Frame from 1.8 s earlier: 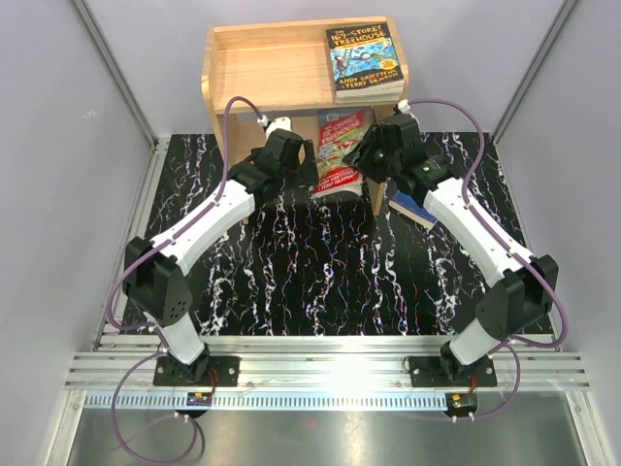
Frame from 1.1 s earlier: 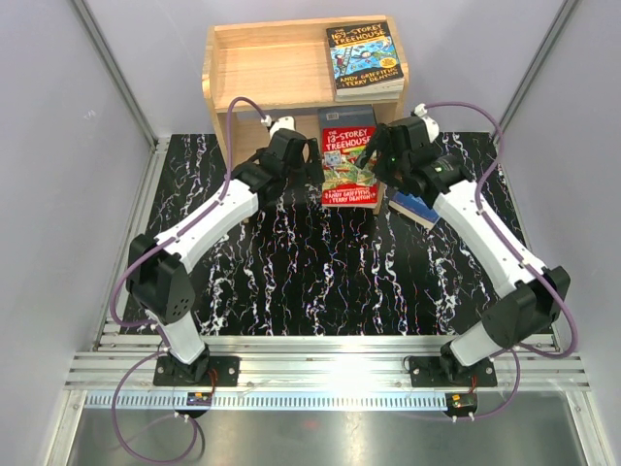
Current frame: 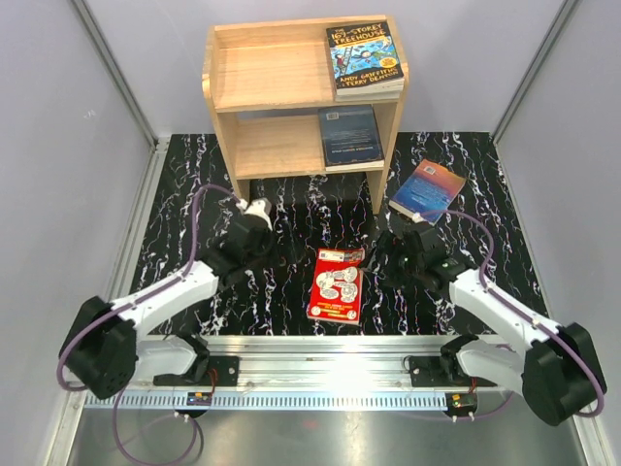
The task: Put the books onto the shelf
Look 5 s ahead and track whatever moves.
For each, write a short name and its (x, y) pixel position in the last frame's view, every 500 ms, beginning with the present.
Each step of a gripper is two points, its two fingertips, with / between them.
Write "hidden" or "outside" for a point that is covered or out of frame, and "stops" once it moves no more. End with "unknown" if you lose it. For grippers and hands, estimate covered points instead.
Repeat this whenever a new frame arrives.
red paperback book: (337, 285) (339, 284) (345, 274) (357, 229) (344, 198) (347, 189) (359, 168) (356, 151) (344, 128) (354, 124) (354, 129)
robot's left gripper: (274, 256)/(303, 252) (308, 278)/(334, 274) (320, 281)/(345, 278) (317, 250)/(340, 247) (315, 223)/(330, 223) (320, 223)/(322, 223) (332, 190)/(334, 190) (336, 177)/(339, 176) (331, 153)/(333, 151) (343, 151)/(354, 141) (334, 160)/(361, 144)
robot's right gripper: (360, 267)/(384, 281) (345, 288)/(349, 291) (358, 278)/(358, 278) (366, 231)/(366, 231) (355, 205)/(355, 205) (357, 204)/(362, 206) (389, 193)/(417, 204) (424, 221)/(451, 232) (413, 231)/(440, 243) (415, 235)/(442, 247) (410, 239)/(437, 252)

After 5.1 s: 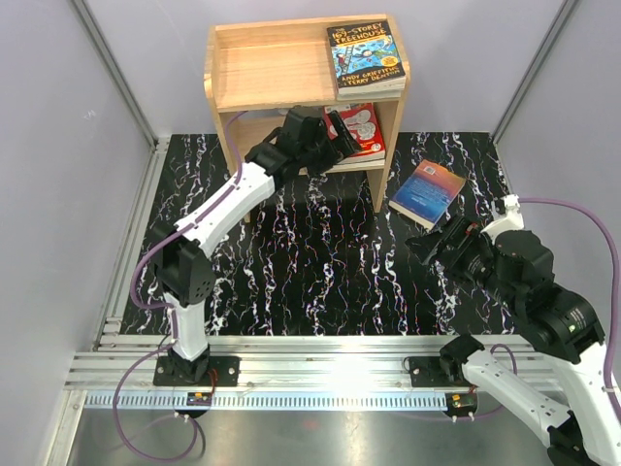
blue and orange book: (427, 193) (427, 193) (427, 193) (427, 193) (426, 193) (424, 192) (422, 190) (422, 185) (423, 185) (425, 205) (440, 242)
robot's left gripper: (331, 164)/(359, 148) (311, 181)/(345, 175) (304, 231)/(338, 233) (294, 244)/(326, 247) (289, 254)/(321, 257) (291, 255)/(322, 258) (290, 257)/(322, 260) (291, 258)/(322, 261) (291, 262)/(322, 265) (296, 265)/(327, 267) (331, 268)/(356, 266)
robot's right gripper: (409, 240)/(436, 252) (408, 240)/(439, 256) (428, 216)/(450, 240) (420, 205)/(440, 226) (423, 195)/(442, 216) (425, 189)/(443, 210) (424, 189)/(436, 209) (427, 192)/(431, 201) (428, 192)/(428, 192) (434, 207)/(434, 207) (442, 228)/(442, 228)

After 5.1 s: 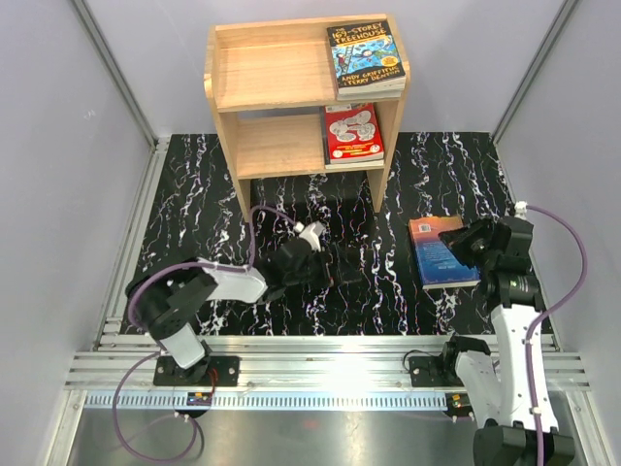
blue and orange book: (443, 252) (444, 251) (435, 249) (410, 247) (390, 251) (379, 262) (368, 274) (365, 282) (367, 285) (369, 288) (368, 292)
robot's left gripper: (338, 281)/(360, 276) (343, 281)/(366, 278) (348, 264)/(376, 263) (373, 250)/(401, 247) (356, 247)/(385, 243) (346, 263)/(375, 259) (342, 267)/(370, 263) (342, 268)/(371, 264) (339, 273)/(368, 270) (336, 285)/(352, 280) (352, 293)/(360, 285)
robot's right gripper: (441, 234)/(443, 237) (461, 241)/(473, 258) (463, 232)/(470, 242) (424, 239)/(430, 245) (402, 240)/(407, 244) (386, 252)/(389, 254) (387, 264)/(389, 266) (378, 281)/(386, 288) (381, 285)/(381, 286) (385, 279)/(385, 279) (376, 279)/(376, 279)

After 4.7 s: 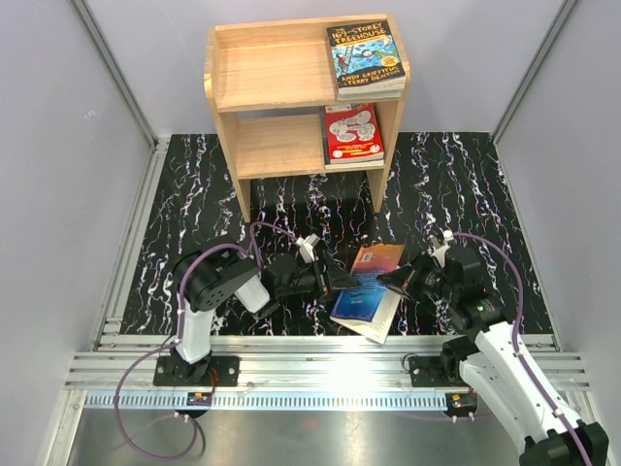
blue and orange book: (370, 288) (366, 295) (369, 300) (356, 245) (344, 193) (341, 174) (327, 166) (315, 159) (321, 158) (329, 143) (337, 130)
robot's left gripper: (350, 292)/(361, 283) (348, 297)/(353, 293) (348, 296)/(351, 293) (346, 252)/(352, 253) (328, 186)/(334, 186) (323, 156)/(325, 154) (312, 152)/(312, 149) (290, 149)/(290, 146) (297, 155)/(298, 150) (302, 140)/(304, 135) (311, 128)/(314, 122)
robot's right gripper: (379, 279)/(379, 280) (373, 286)/(373, 286) (376, 292)/(391, 306) (403, 280)/(424, 298) (401, 289)/(422, 307) (398, 296)/(419, 314) (396, 297)/(417, 315) (395, 299)/(416, 316) (394, 300)/(416, 318) (394, 301)/(415, 319) (392, 306)/(413, 324)

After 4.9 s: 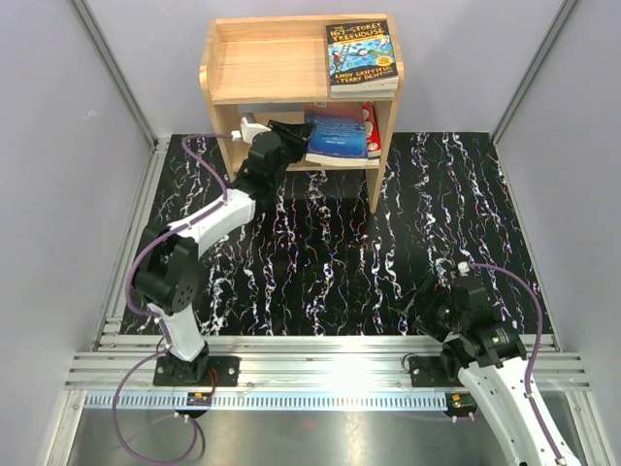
red paperback book: (351, 129) (351, 129) (351, 129) (351, 129) (351, 129) (351, 129) (350, 128) (347, 121) (352, 113) (357, 113) (357, 113)
blue and orange book: (336, 131) (344, 124) (350, 118) (348, 121) (333, 132) (333, 132) (333, 131) (336, 125) (350, 115) (356, 113) (356, 113)
wooden shelf: (303, 107) (303, 107) (303, 107) (303, 107) (303, 107) (303, 107) (302, 106) (300, 98) (309, 89) (316, 87) (316, 87)
black Treehouse book: (361, 56) (361, 56) (361, 56) (361, 56) (361, 56) (361, 56) (360, 56) (357, 50) (366, 41) (374, 40) (374, 40)
robot's left gripper: (309, 130)/(312, 124) (323, 118)/(331, 106) (323, 125)/(344, 105) (308, 148)/(337, 135) (254, 176)/(287, 166) (262, 180)/(269, 179) (284, 154)/(289, 153) (295, 143)/(300, 142) (291, 136)/(323, 129) (295, 136)/(328, 131) (253, 163)/(289, 159)
robot's right gripper: (392, 306)/(413, 323) (389, 308)/(410, 325) (389, 306)/(410, 323) (389, 306)/(410, 322) (390, 293)/(411, 308) (392, 282)/(412, 295) (394, 289)/(415, 301) (392, 290)/(414, 303) (391, 290)/(412, 302) (390, 293)/(411, 305) (391, 281)/(411, 292)

